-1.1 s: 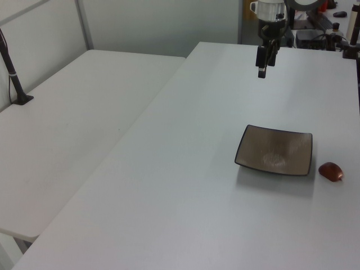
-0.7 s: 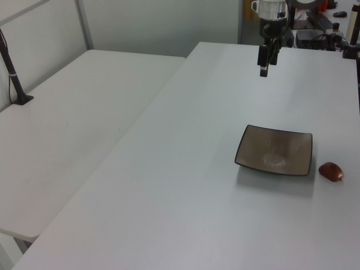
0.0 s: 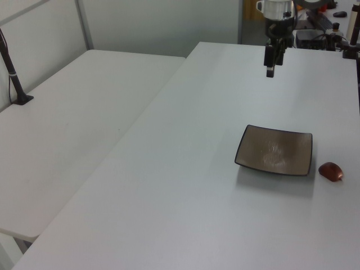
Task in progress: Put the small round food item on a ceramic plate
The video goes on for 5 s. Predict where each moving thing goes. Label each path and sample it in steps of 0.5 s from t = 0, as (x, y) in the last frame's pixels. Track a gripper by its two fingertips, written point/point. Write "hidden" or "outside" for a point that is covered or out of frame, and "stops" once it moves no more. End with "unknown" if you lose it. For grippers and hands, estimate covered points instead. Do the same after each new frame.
small reddish-brown round food item: (331, 172) (331, 172) (331, 172) (331, 172) (331, 172) (331, 172) (331, 174) (338, 168) (339, 151) (318, 140) (288, 141)
gripper: (280, 66)/(271, 78) (307, 89)/(301, 102) (326, 121)/(317, 135) (334, 146)/(327, 163) (330, 160)/(321, 177) (335, 164)/(326, 182) (331, 173)/(327, 182) (333, 174)/(331, 178) (344, 155)/(343, 158) (314, 136)/(313, 138) (285, 142)/(283, 143)

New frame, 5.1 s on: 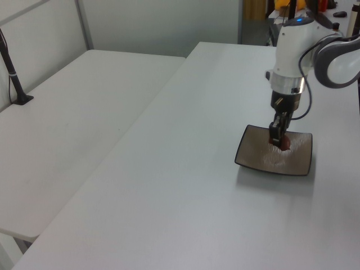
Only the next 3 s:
small reddish-brown round food item: (280, 141) (279, 148) (274, 155) stops
gripper: (280, 144)/(278, 146) (271, 135)/(259, 146) (276, 99)/(273, 113) (274, 59)/(268, 70) (270, 52)/(260, 61) (270, 54)/(260, 64) (269, 56)/(260, 66)

